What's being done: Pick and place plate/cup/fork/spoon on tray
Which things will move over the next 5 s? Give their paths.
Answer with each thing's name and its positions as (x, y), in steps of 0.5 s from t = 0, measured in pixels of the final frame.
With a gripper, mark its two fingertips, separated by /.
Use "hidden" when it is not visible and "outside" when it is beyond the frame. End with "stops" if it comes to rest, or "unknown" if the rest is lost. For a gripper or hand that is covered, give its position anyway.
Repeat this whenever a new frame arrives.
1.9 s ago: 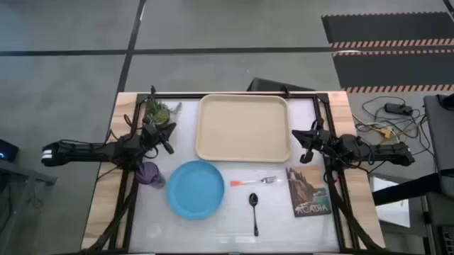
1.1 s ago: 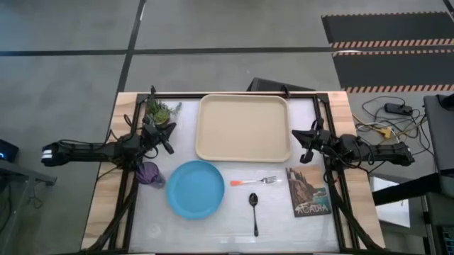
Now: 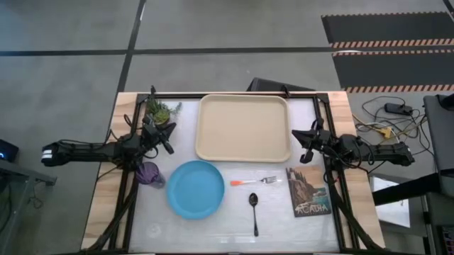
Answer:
purple cup: (150, 175) (150, 175) (150, 175) (150, 175) (150, 175) (150, 175) (150, 175) (150, 175) (150, 175) (149, 176) (159, 167)
robot's left gripper: (176, 125)/(176, 125) (176, 125)/(176, 125) (177, 123)/(177, 123) (173, 117)/(173, 117) (175, 116)/(175, 116) (194, 135)/(194, 135) (167, 183)/(167, 183) (156, 180)/(156, 180) (150, 177)/(157, 180) (153, 179)/(154, 179) (159, 178)/(159, 178)
robot's right gripper: (291, 133)/(291, 133) (291, 133)/(291, 133) (291, 133)/(291, 133) (295, 128)/(295, 128) (301, 123)/(301, 123) (299, 124)/(299, 124) stops

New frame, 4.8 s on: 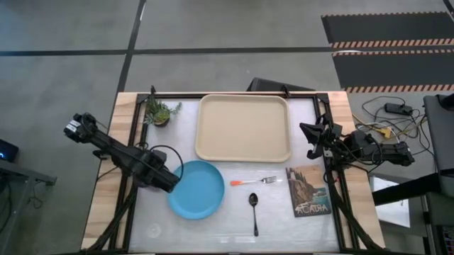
purple cup: (148, 176) (176, 154) (205, 131) (222, 118) hidden hidden hidden hidden hidden (214, 106) (214, 106)
robot's left gripper: (155, 180)/(155, 180) (168, 167)/(168, 167) (208, 137)/(208, 137) (213, 115)/(213, 115) (212, 107)/(212, 107) (211, 107)/(211, 107) (212, 106)/(212, 106) (211, 105)/(213, 107) (211, 105)/(214, 107) (210, 105)/(213, 107) (215, 111)/(217, 113)

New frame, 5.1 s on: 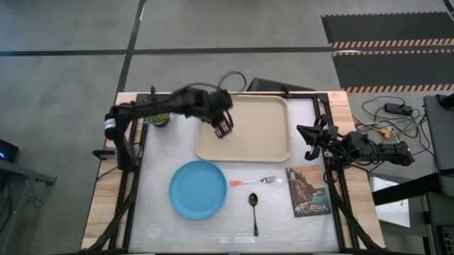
robot's left gripper: (221, 118)/(222, 119) (219, 121)/(219, 121) (216, 115)/(216, 115) (210, 112)/(210, 112) (208, 115)/(208, 115) (208, 147)/(208, 147) (203, 162)/(203, 162) (198, 143)/(198, 143) (196, 143)/(196, 143) (191, 144)/(191, 144) (191, 145)/(191, 145)
robot's right gripper: (295, 128)/(295, 128) (295, 128)/(295, 128) (295, 128)/(295, 128) (295, 128)/(295, 128) (295, 128)/(295, 128) (294, 129)/(294, 129) (294, 136)/(294, 136) (282, 136)/(282, 136) (257, 139)/(257, 139) (235, 151)/(235, 151) (227, 169)/(227, 169)

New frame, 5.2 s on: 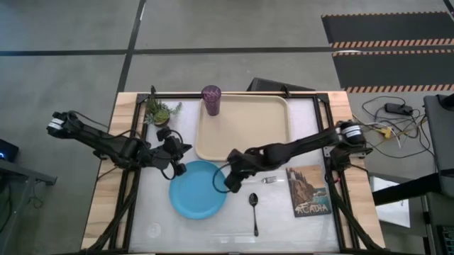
blue plate: (198, 189) (198, 189) (198, 189) (197, 190) (205, 182) (217, 169) (230, 156) (238, 134) (240, 131) stops
robot's right gripper: (229, 176)/(229, 176) (225, 175)/(226, 174) (218, 175)/(223, 170) (218, 176)/(221, 173) (218, 175)/(218, 175) (219, 166)/(219, 166) (245, 136)/(245, 136) (258, 119)/(258, 119) (259, 116)/(259, 116) (259, 115)/(261, 114) (257, 124)/(260, 122)

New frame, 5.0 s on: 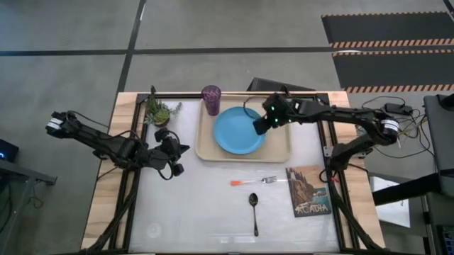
black spoon: (254, 212) (254, 212) (254, 212) (254, 212) (254, 212) (257, 209) (260, 205) (264, 193) (269, 148) (274, 128) (278, 130)
robot's right gripper: (257, 124)/(260, 122) (249, 167)/(251, 165) (246, 198)/(248, 197) (255, 216)/(257, 214) (251, 214)/(256, 211) (251, 214)/(253, 212) (252, 212)/(252, 212) (262, 190)/(262, 190) (264, 139)/(265, 139) (271, 124)/(271, 124) (276, 128)/(276, 128)

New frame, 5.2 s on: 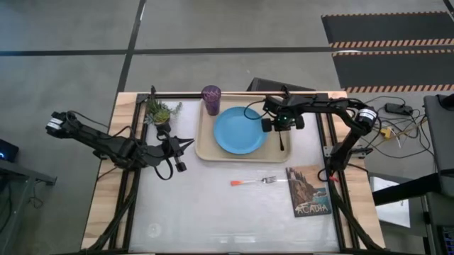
robot's left gripper: (193, 139)/(193, 139) (193, 139)/(193, 139) (193, 139)/(193, 139) (193, 139)/(193, 139) (193, 139)/(193, 139) (193, 139)/(193, 139) (193, 139)/(193, 139) (193, 139)/(193, 139) (193, 139)/(193, 139) (194, 138)/(194, 138) (205, 165)/(205, 165)
robot's right gripper: (277, 129)/(277, 129) (278, 127)/(279, 127) (275, 123)/(279, 123) (263, 143)/(265, 142) (246, 171)/(248, 169) (256, 187)/(256, 185) (253, 185)/(253, 180) (254, 185)/(254, 179) (254, 184)/(254, 181) (255, 183)/(255, 183) (258, 170)/(258, 170)

